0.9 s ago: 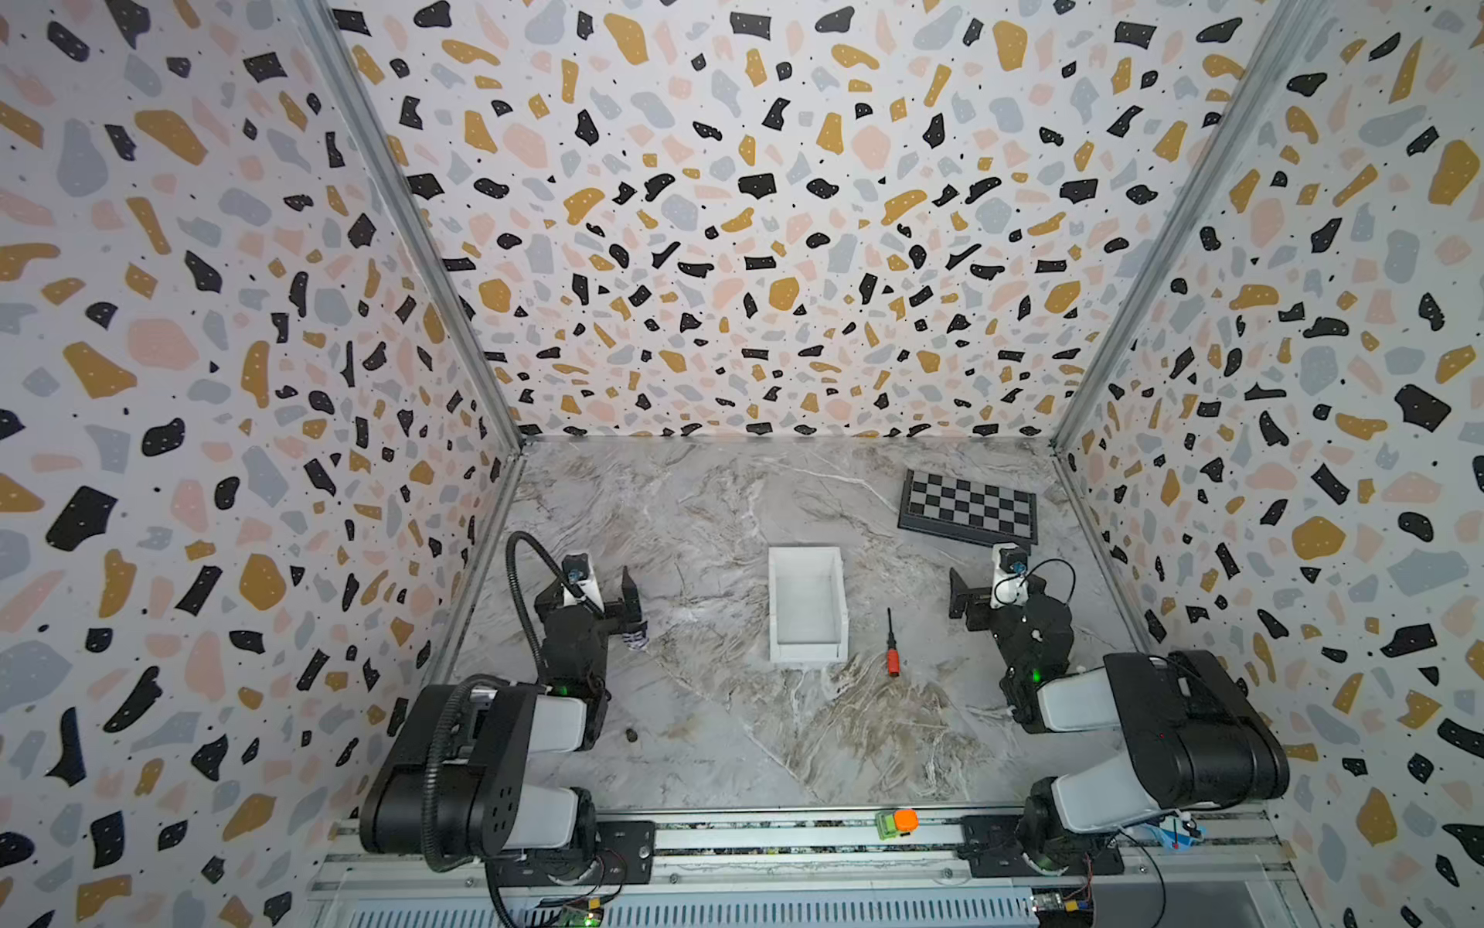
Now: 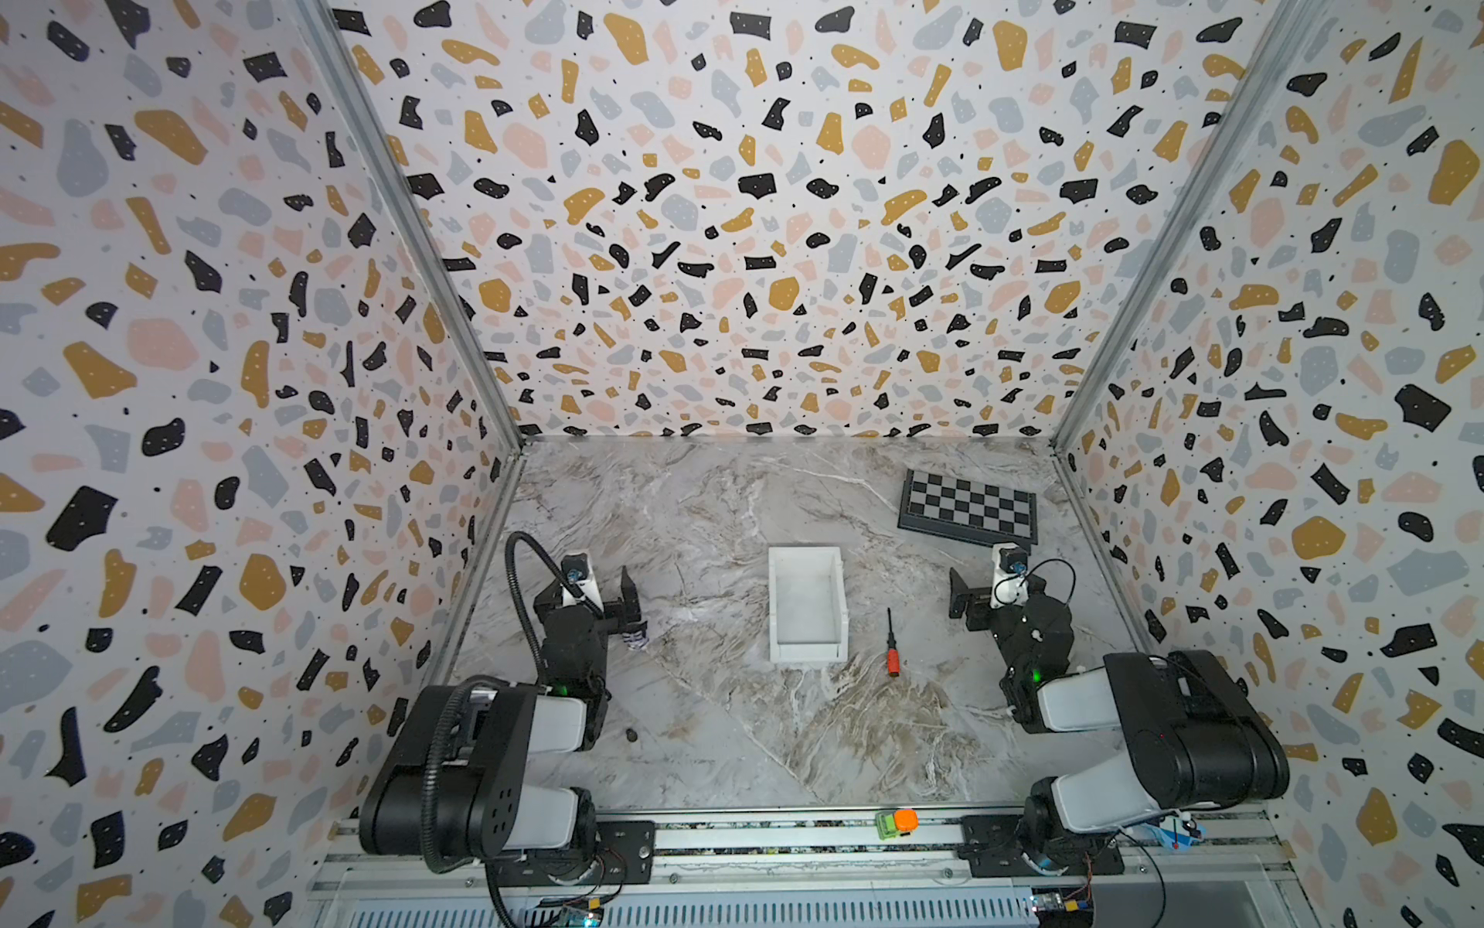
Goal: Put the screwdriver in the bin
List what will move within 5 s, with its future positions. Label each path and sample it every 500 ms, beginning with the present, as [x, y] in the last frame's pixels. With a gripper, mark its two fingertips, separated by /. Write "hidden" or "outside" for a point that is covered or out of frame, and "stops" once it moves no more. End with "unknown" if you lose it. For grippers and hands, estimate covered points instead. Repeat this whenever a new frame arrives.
orange-handled screwdriver: [893, 645] [893, 645] [893, 645] [893, 645] hidden [886, 619] [847, 583] [810, 586] [805, 603] hidden [807, 608]
left gripper: [561, 573]/[626, 566] [505, 521]/[576, 508] [579, 527]/[644, 517] [612, 537]/[673, 526] [617, 539]/[677, 528] [611, 538]/[672, 527] [608, 538]/[669, 528] [601, 536]/[663, 527] [593, 541]/[655, 532] stops
right gripper: [953, 568]/[1013, 568] [970, 520]/[1035, 518] [905, 603]/[957, 599] [887, 653]/[919, 650] [885, 667]/[904, 665] [882, 650]/[898, 646] [847, 611]/[863, 605] [812, 611]/[828, 603] [807, 625]/[825, 615] [801, 628]/[829, 615] [796, 612]/[834, 596]

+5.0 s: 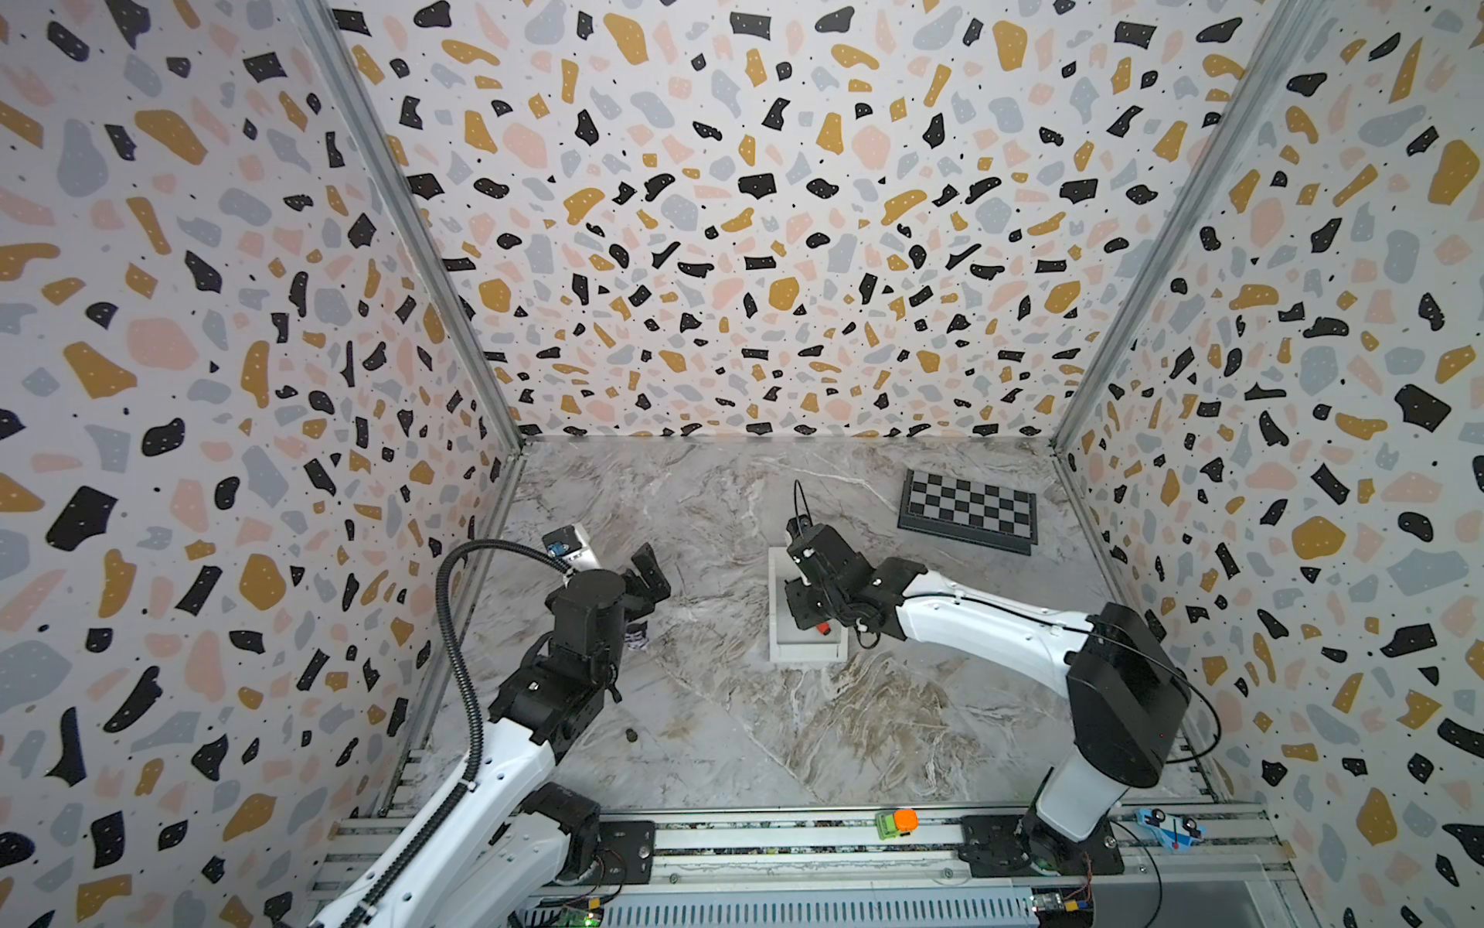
left gripper: [584, 548]/[647, 541] [569, 544]/[634, 536] [543, 522]/[615, 513] [554, 554]/[621, 547] [553, 575]/[617, 566] stops
right gripper: [795, 610]/[835, 594] [871, 520]/[930, 509] [964, 523]/[1026, 523] [978, 536]/[1040, 539] [962, 550]/[1025, 553] [964, 560]/[1025, 562] [973, 568]/[1033, 570] [962, 551]/[1023, 554] [954, 568]/[1015, 568] [949, 571]/[1010, 571] [961, 569]/[1022, 571]

